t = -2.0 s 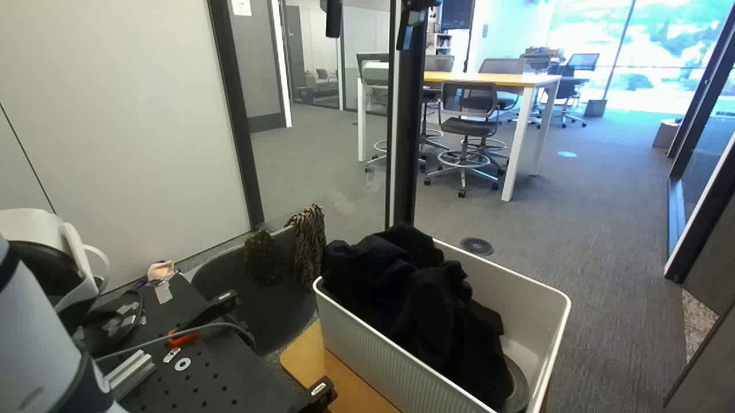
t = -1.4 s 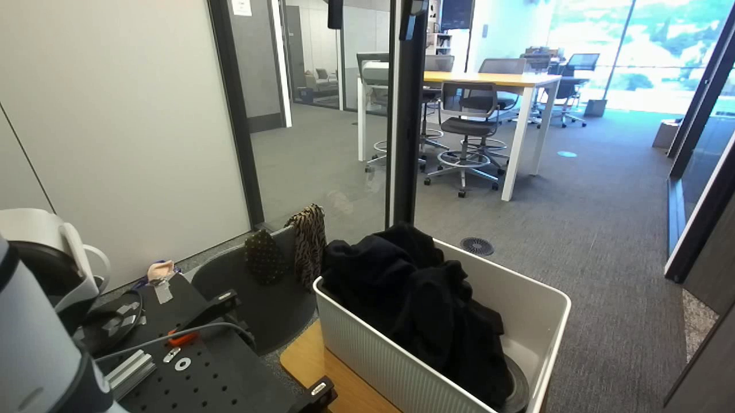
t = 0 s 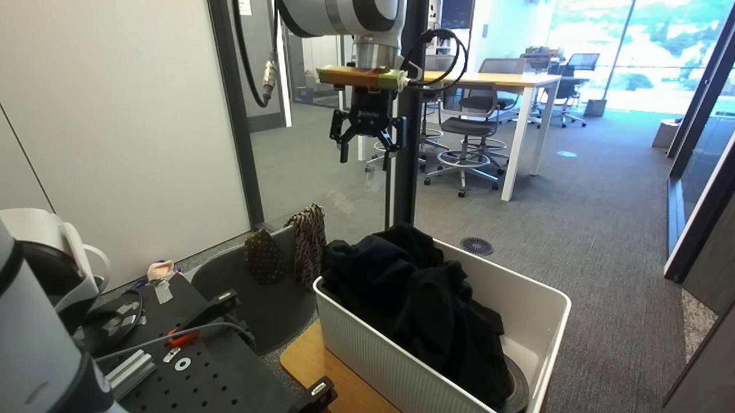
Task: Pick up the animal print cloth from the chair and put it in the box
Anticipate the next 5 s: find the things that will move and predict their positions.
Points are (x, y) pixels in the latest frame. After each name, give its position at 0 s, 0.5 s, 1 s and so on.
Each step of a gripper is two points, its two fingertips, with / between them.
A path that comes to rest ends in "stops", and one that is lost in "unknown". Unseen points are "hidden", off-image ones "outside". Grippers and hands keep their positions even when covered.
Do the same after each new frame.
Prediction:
gripper: (385, 170)/(345, 163) (373, 166)/(336, 167) (336, 153)/(301, 155) (302, 171)/(271, 174) (276, 188)/(249, 192) (273, 199)/(249, 205) (295, 205)/(274, 213) (304, 210)/(284, 219) (304, 216)/(285, 225) (303, 220)/(288, 227) (298, 225)/(294, 227)

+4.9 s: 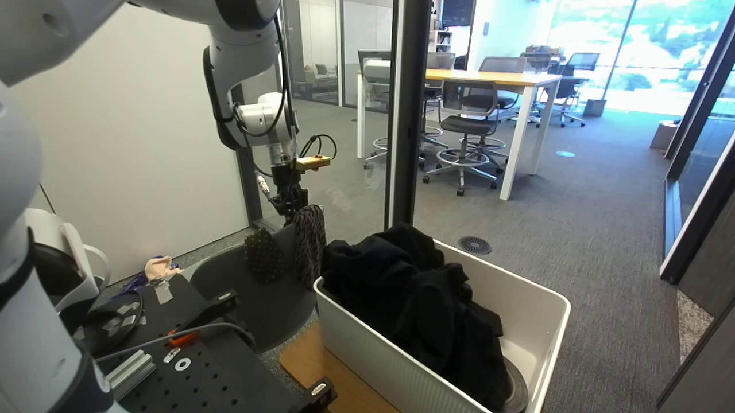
animal print cloth: (309, 242) (310, 243) (310, 243) (333, 231) (397, 209) (421, 208) (444, 208) (466, 252) (462, 271) (459, 275) (458, 282)
gripper: (299, 224)/(294, 227) (297, 225)/(295, 227) (302, 225)/(299, 226) (338, 216)/(334, 217) (407, 190)/(402, 191) (424, 159)/(417, 160) (456, 178)/(447, 179) (477, 233)/(468, 234) (466, 251)/(458, 250) (459, 261)/(452, 260) (456, 259)/(432, 253)

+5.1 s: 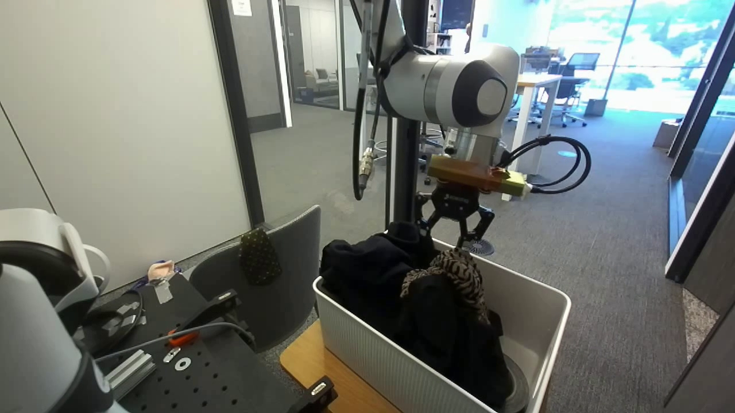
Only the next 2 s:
animal print cloth: (458, 283) (465, 296) stops
gripper: (455, 257)/(427, 250) (422, 220)/(376, 205) (370, 159)/(330, 148) (323, 125)/(289, 119) (297, 132)/(262, 124)

